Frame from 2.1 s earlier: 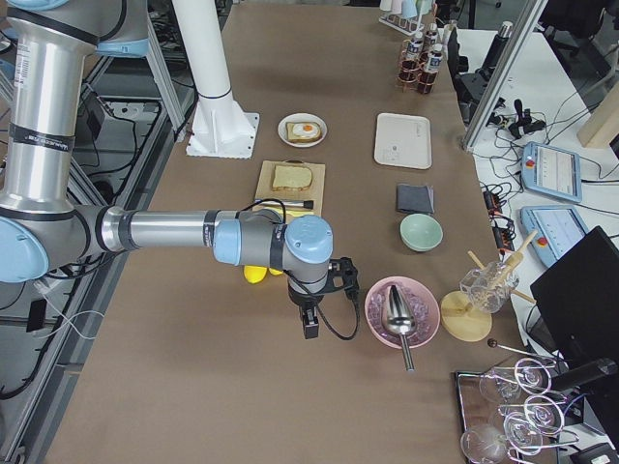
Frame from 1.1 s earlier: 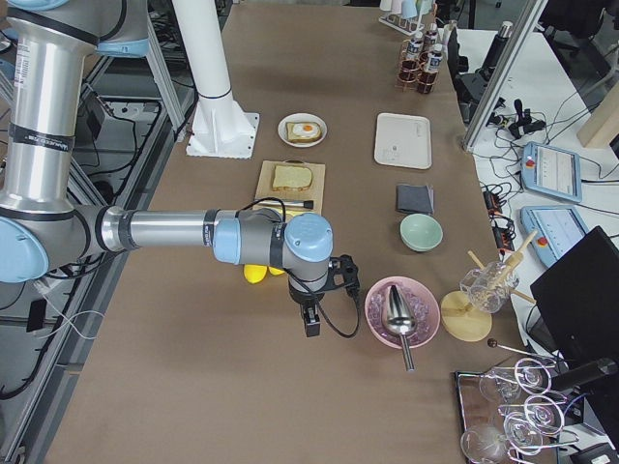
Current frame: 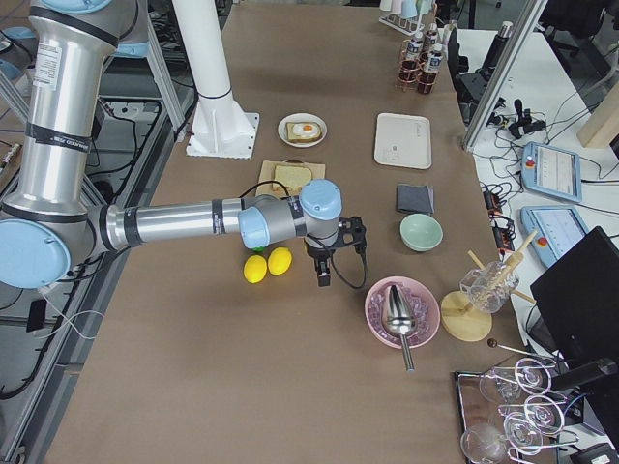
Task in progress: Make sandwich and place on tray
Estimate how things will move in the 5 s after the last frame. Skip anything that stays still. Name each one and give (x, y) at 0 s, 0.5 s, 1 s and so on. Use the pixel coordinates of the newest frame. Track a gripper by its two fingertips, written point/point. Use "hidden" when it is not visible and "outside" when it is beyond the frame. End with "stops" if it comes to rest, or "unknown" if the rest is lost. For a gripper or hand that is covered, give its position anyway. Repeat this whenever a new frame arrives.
plain bread slice: (292, 178) (292, 178) (292, 178) (292, 178) (292, 178) (292, 178) (292, 178) (292, 177) (293, 174) (298, 155) (303, 137)
robot's right gripper: (318, 250)/(322, 279) (313, 207)/(313, 233) (309, 175)/(306, 198) (302, 167)/(299, 187) (294, 170)/(292, 186) (291, 174)/(289, 190) (291, 179)/(289, 191) (290, 182)/(289, 190) (291, 179)/(291, 181) (296, 158)/(296, 160) (301, 136)/(301, 137)

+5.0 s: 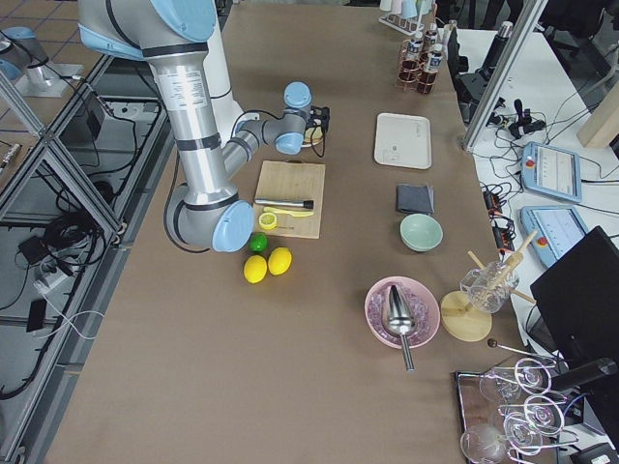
plain bread slice: (303, 137) (303, 133) (303, 130) (304, 126) stops
robot's left gripper: outside outside outside outside outside outside outside/(334, 1) (330, 29)/(330, 35) (316, 63)/(317, 70) (307, 92)/(307, 101) (305, 105)/(305, 113)
robot's right gripper: (301, 136)/(301, 138) (301, 122)/(301, 123) (300, 126)/(300, 127) (300, 130)/(301, 131) (301, 125)/(302, 135) (313, 118)/(314, 139) (325, 134)/(326, 156) (330, 173)/(332, 197) (322, 223)/(327, 250) (316, 252)/(323, 281) (312, 258)/(318, 287)

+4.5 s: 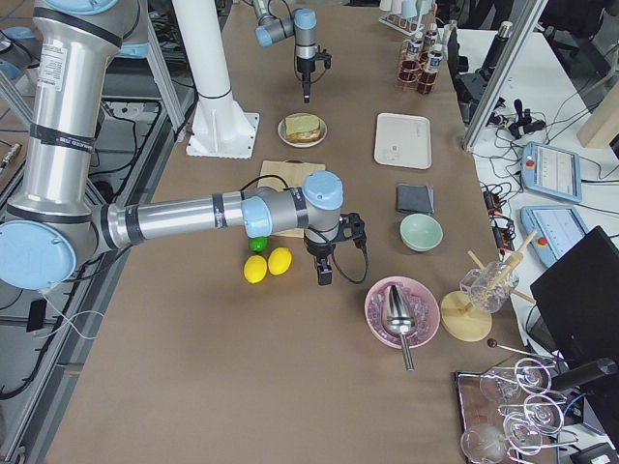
plain bread slice: (302, 124) (302, 124) (302, 124) (302, 124) (306, 122) (315, 120) (340, 118) (365, 115) (384, 117) (394, 123) (401, 127)
round white plate: (303, 130) (303, 130) (303, 130) (303, 130) (307, 128) (315, 126) (340, 123) (365, 120) (384, 121) (394, 127) (401, 132)
bread slice with fried egg: (303, 130) (303, 130) (303, 130) (303, 130) (307, 129) (316, 127) (341, 125) (366, 122) (384, 123) (395, 129) (402, 134)
robot's left gripper: (307, 94)/(307, 102) (305, 105)/(305, 113) (304, 111)/(304, 117) (303, 115)/(303, 119) (303, 117)/(303, 117) (313, 110)/(313, 110) (331, 105)/(331, 106) (362, 102)/(362, 103) (386, 108)/(386, 109) (395, 113)/(395, 114) (400, 115)/(400, 115)

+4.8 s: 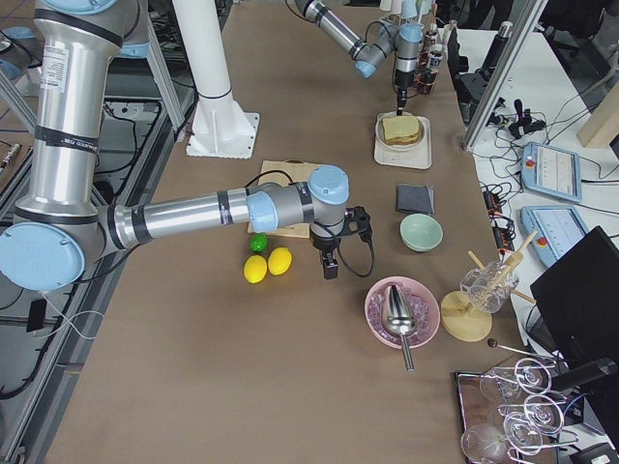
robot's left gripper: (398, 115)/(398, 115) (403, 115)/(403, 115) (403, 118)/(403, 118) (402, 119)/(403, 120) (395, 103)/(398, 110) (371, 69)/(370, 77) (353, 24)/(347, 34) outside/(334, 8) outside/(328, 3) stops
robot's right gripper: (320, 247)/(327, 276) (323, 246)/(331, 274) (326, 245)/(335, 273) (327, 244)/(335, 272) (328, 244)/(336, 272) (328, 248)/(336, 276) (325, 255)/(333, 283) (323, 259)/(330, 288) (314, 275)/(320, 305) (303, 286)/(308, 317) (303, 289)/(307, 321)

